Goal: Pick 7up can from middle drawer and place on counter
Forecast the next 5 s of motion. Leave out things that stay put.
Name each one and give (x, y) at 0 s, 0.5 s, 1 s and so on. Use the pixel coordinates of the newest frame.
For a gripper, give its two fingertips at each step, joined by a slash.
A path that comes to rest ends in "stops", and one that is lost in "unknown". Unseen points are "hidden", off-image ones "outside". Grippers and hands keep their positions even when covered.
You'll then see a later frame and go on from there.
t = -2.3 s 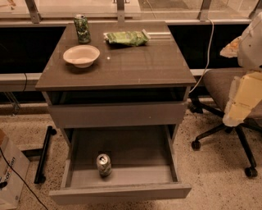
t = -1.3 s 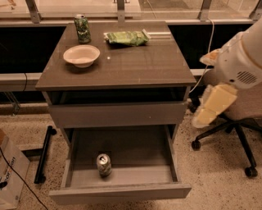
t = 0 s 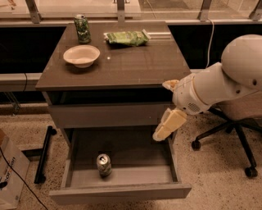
robot gripper: (157, 138)/(164, 84) (151, 149)/(158, 100) (145, 159)/(151, 115) (140, 166)/(147, 126) (138, 166)/(145, 126) (126, 166)/(134, 126) (117, 168)/(126, 130) (111, 174)/(119, 140) (110, 180)/(113, 151) stops

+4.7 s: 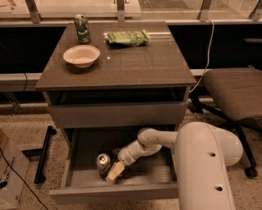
silver and green 7up can: (104, 165) (104, 165) (104, 165) (104, 165) (104, 165) (104, 165) (104, 165) (104, 165) (104, 165) (97, 164) (88, 162)
robot gripper: (109, 180)/(113, 151) (109, 180)/(113, 151) (108, 180)/(113, 151) (108, 180)/(113, 151) (108, 180)/(113, 151) (108, 180)/(113, 151) (108, 180)/(113, 151) (108, 178)/(112, 152) (106, 173)/(109, 156) (107, 176)/(107, 163) (109, 180)/(109, 153)

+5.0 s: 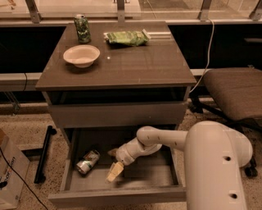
silver and green 7up can: (88, 162) (89, 162) (89, 162) (89, 162) (88, 163) (87, 165) (86, 166) (88, 168) (91, 169) (94, 171) (97, 174)
robot gripper: (109, 180)/(109, 153) (107, 181)/(104, 149) (106, 181)/(103, 148) (103, 179)/(102, 146) (99, 179)/(98, 147) (94, 178)/(92, 149) (89, 178)/(86, 151) (92, 177)/(90, 155) (95, 176)/(93, 158) (99, 176)/(96, 160) (103, 178)/(99, 161)

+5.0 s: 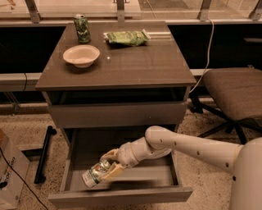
silver and green 7up can: (97, 174) (97, 159) (94, 133) (93, 110) (96, 105) (112, 86) (127, 67) (141, 57) (150, 57) (154, 58) (154, 56)
robot gripper: (103, 178)/(99, 161) (102, 164)/(99, 144) (101, 138)/(96, 117) (101, 115)/(95, 94) (104, 110)/(99, 89) (119, 92)/(117, 71) (133, 74)/(135, 53) (146, 63)/(148, 44) (154, 62)/(156, 46) (157, 63)/(159, 48) (157, 62)/(160, 46)

